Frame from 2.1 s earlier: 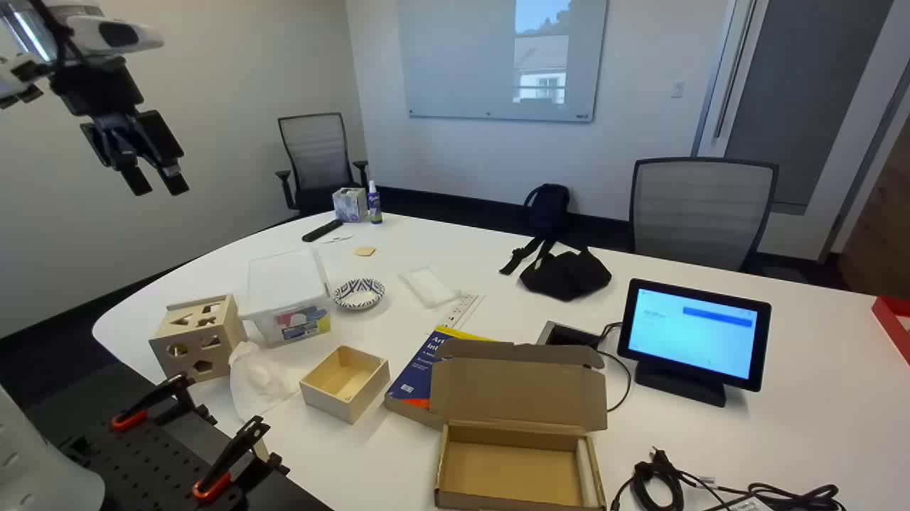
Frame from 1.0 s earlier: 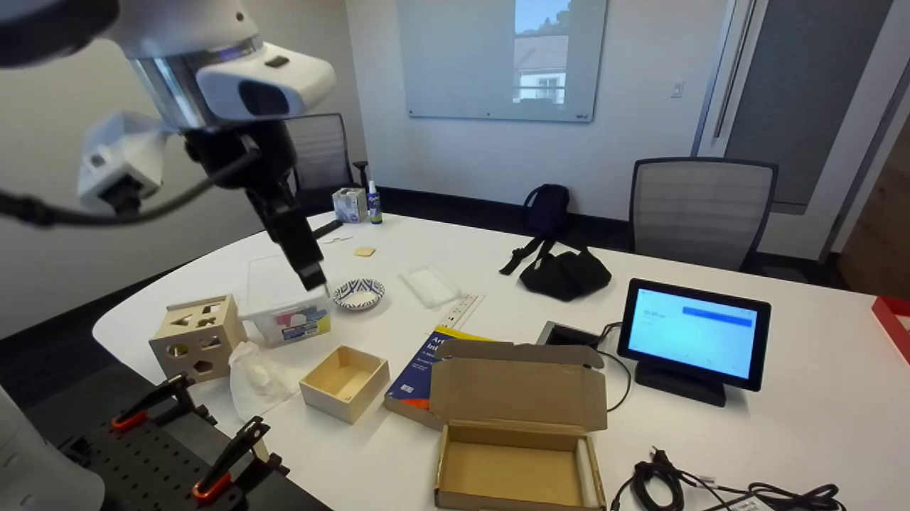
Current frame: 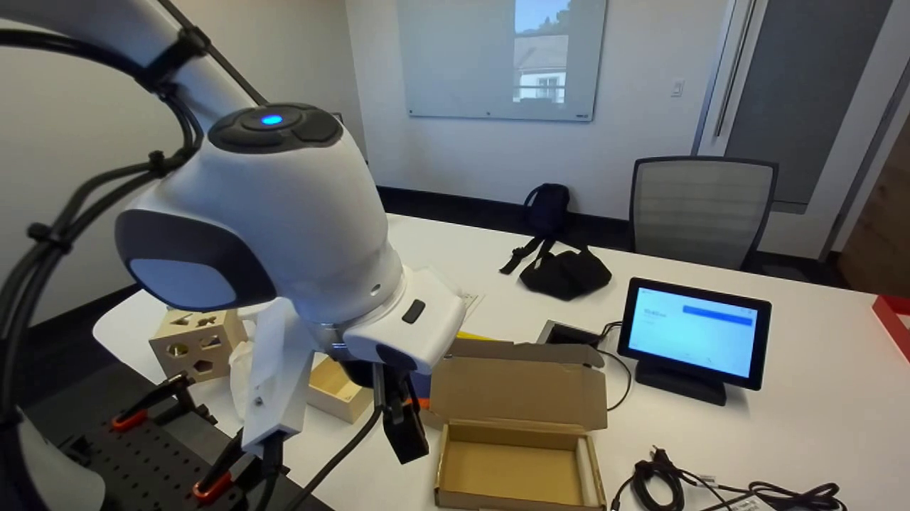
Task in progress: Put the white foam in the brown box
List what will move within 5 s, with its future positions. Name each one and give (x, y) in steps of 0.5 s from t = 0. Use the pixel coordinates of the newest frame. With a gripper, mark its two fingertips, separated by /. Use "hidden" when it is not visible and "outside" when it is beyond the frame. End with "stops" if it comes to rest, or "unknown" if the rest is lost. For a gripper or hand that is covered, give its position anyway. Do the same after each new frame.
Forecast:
gripper: (420, 448)/(403, 382) (422, 452)/(405, 385) (439, 492)/(433, 407) outside/(448, 423) outside/(456, 431) outside/(495, 501) outside outside outside outside outside

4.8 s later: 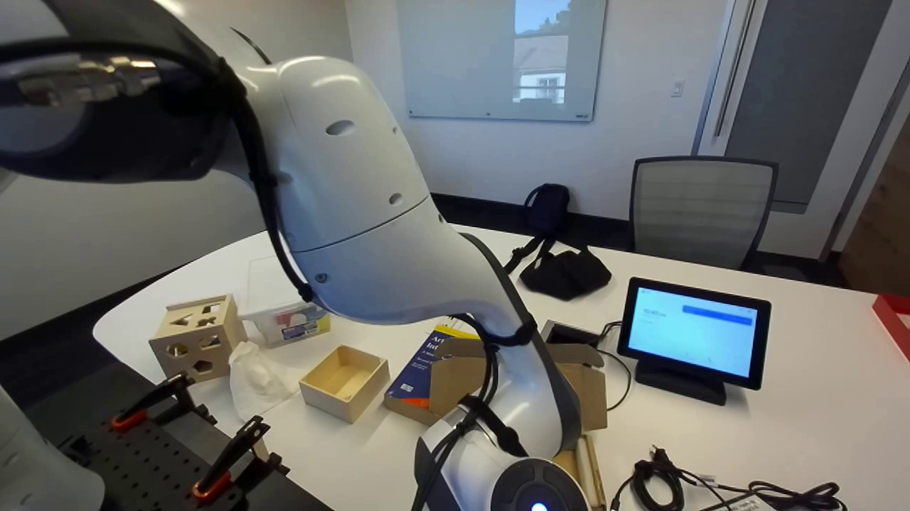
gripper: outside outside outside outside outside outside outside outside outside outside (522, 473)/(522, 473)

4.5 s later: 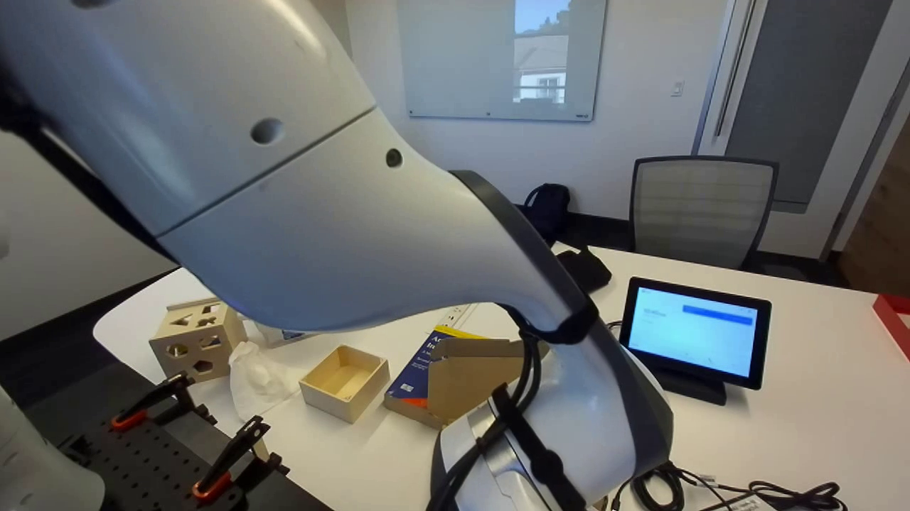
white foam sheet: hidden hidden (509, 449) (512, 446) (518, 442) (523, 437) (525, 441) (525, 449) (526, 466) (524, 472) (522, 474)
gripper: outside (519, 471)/(519, 471) (477, 458)/(477, 458) (484, 436)/(484, 436) (489, 431)/(489, 431) (498, 432)/(498, 432) (502, 442)/(502, 442) (501, 471)/(500, 447) (504, 500)/(501, 441) (500, 508)/(496, 446) outside/(496, 451)

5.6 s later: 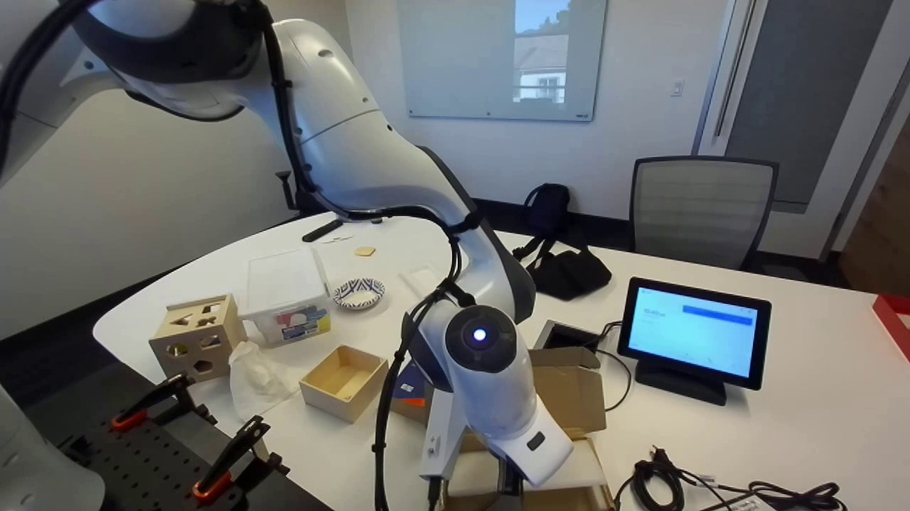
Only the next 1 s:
gripper: (517, 498)/(517, 438) (535, 501)/(534, 439) (540, 506)/(539, 442)

